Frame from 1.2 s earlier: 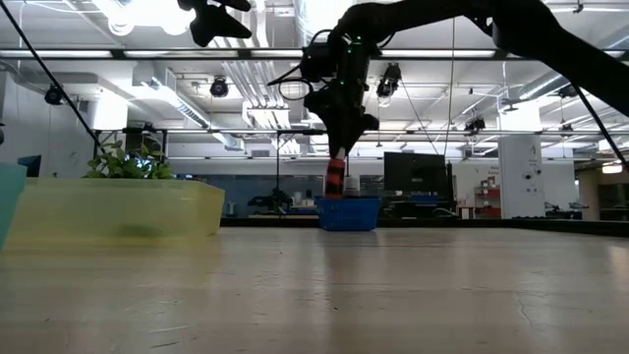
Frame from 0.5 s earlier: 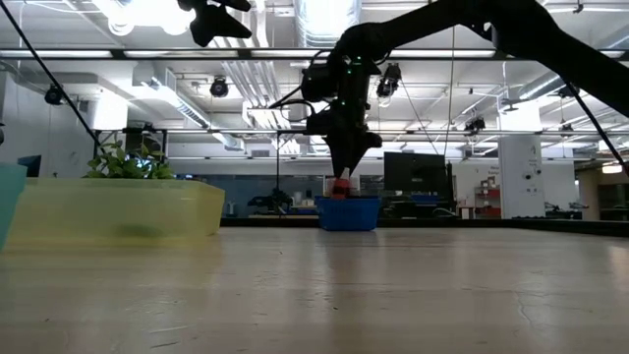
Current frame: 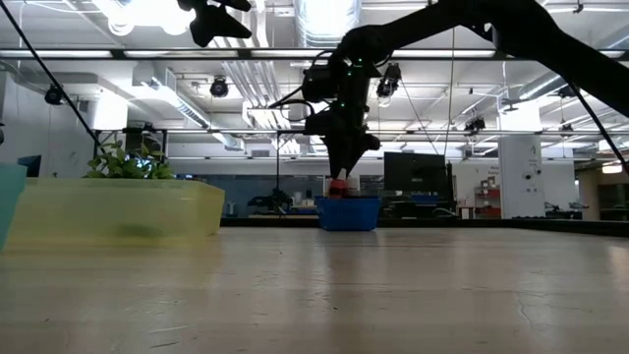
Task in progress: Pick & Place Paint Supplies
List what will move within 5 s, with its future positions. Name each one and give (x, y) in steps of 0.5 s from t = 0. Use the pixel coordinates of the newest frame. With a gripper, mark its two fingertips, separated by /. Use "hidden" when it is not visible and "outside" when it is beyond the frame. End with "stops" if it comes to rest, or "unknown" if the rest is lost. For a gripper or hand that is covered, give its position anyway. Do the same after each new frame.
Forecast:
robot's left gripper: (250, 37)/(248, 10) (250, 37)/(249, 10) (247, 26)/outside (208, 14)/(208, 13) (195, 72)/(195, 72) (163, 88)/(163, 87) (154, 113)/(154, 113) (161, 92)/(161, 92) stops
robot's right gripper: (333, 179)/(339, 180) (330, 177)/(339, 180) (326, 132)/(333, 138) (340, 29)/(342, 44) outside outside outside outside outside outside outside

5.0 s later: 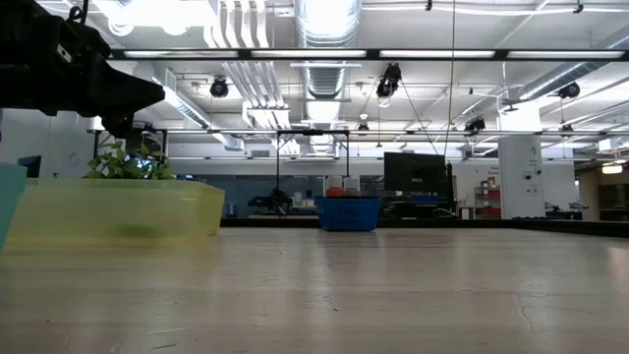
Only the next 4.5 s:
robot's right gripper: outside outside (510, 6)/(494, 20) (511, 44)/(496, 56) (501, 82)/(489, 95) stops

